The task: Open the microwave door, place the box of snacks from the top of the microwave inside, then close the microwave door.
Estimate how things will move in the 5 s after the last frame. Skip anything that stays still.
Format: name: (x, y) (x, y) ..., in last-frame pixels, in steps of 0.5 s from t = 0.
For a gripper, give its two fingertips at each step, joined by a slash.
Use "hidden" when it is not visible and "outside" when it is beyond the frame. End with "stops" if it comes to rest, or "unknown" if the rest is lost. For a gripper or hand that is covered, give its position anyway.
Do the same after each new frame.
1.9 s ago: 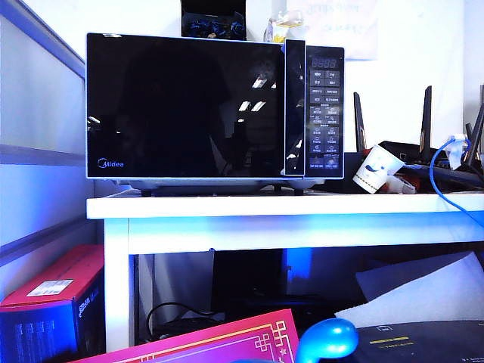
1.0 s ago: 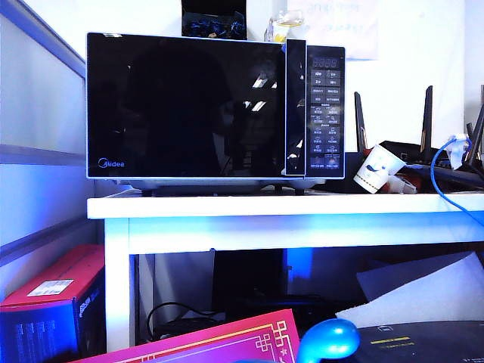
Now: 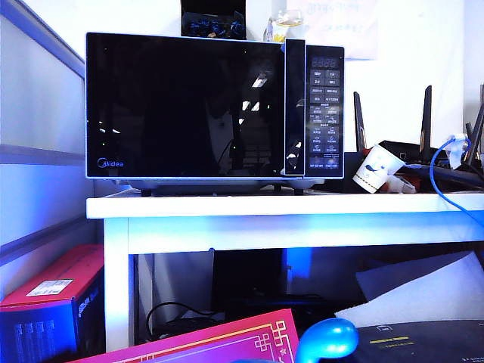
robot's right gripper: outside outside/(343, 5) (283, 47)/(323, 52) (274, 86)/(311, 89) (272, 93)/(309, 97) (277, 95)/(297, 97) (279, 95)/(295, 97) (282, 91)/(298, 93) (269, 45)/(311, 51) (297, 12)/(328, 30) (281, 43)/(308, 66)

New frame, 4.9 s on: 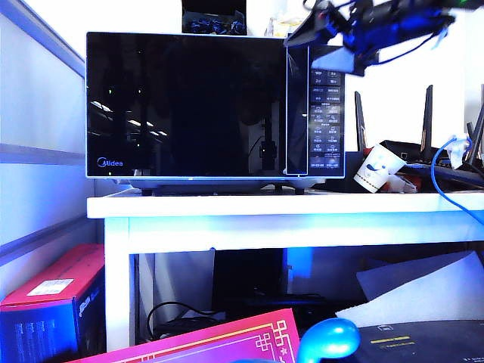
black microwave door: (197, 106) (197, 101) (196, 97) (193, 93) (184, 89) (180, 88) (179, 88) (109, 89) (50, 90) (45, 91) (46, 91)
robot's right gripper: (287, 40)/(314, 62) (269, 19)/(288, 51) outside/(289, 34) outside/(287, 15) outside outside outside/(291, 28) outside/(253, 7) outside outside outside

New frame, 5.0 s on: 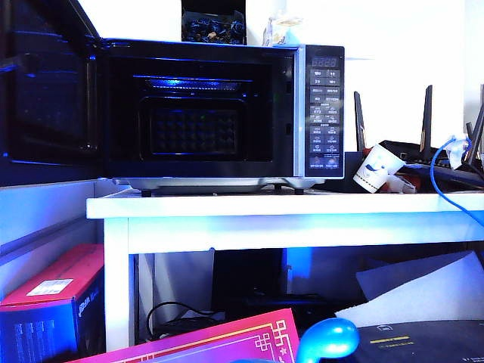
white box of snacks: (284, 30) (284, 30) (284, 30) (284, 30) (284, 30) (284, 30) (284, 30) (284, 30) (289, 19) (293, 2) hidden
robot's right gripper: outside outside outside/(313, 5) outside/(308, 3) (264, 20)/(303, 24) (262, 35)/(300, 38) (269, 36)/(295, 38) (269, 35)/(294, 37) (273, 17)/(299, 19) outside outside

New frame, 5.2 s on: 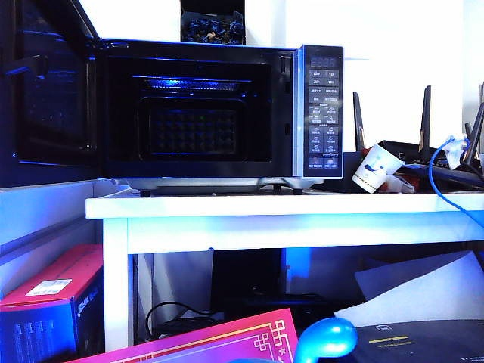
white box of snacks: hidden (211, 30) (211, 69) (211, 123) (203, 131) (201, 140) (203, 147) stops
robot's right gripper: outside outside/(236, 3) (201, 53)/(227, 62) (200, 114)/(226, 116) (195, 119)/(220, 121) (187, 137)/(212, 138) (188, 139)/(219, 138) (179, 113)/(216, 113) (188, 133)/(225, 129) (206, 146)/(222, 145) (195, 154)/(214, 154)

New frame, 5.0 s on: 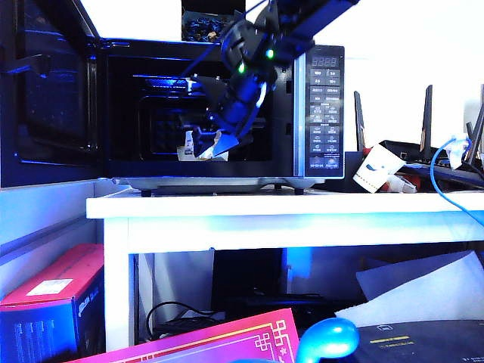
black microwave door: (48, 91) (48, 91) (48, 91) (48, 91) (49, 91) (80, 90) (158, 92) (191, 100) (197, 103) stops
robot's left gripper: outside outside outside outside outside (58, 15)/(58, 15) outside (203, 20)/(203, 20) (249, 24)/(249, 24) (258, 46)/(258, 46) (248, 61)/(248, 61)
robot's right gripper: (195, 154)/(213, 154) (193, 152)/(211, 151) (192, 148)/(210, 147) (228, 60)/(229, 60) outside outside stops

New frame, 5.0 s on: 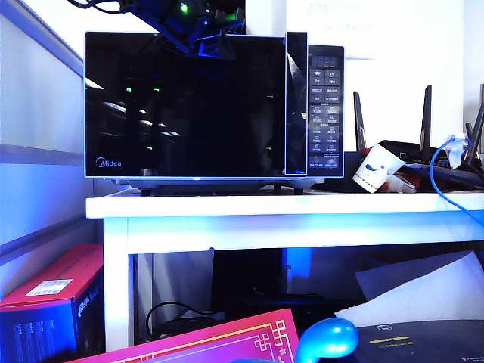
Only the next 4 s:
robot's left gripper: (247, 61)/(247, 61) (230, 62)/(230, 62) (213, 43)/(213, 43) outside outside outside (16, 89)/(16, 89) (11, 178)/(11, 178) (8, 186)/(8, 186)
robot's right gripper: outside outside outside outside outside outside (479, 56)/(480, 56) outside outside

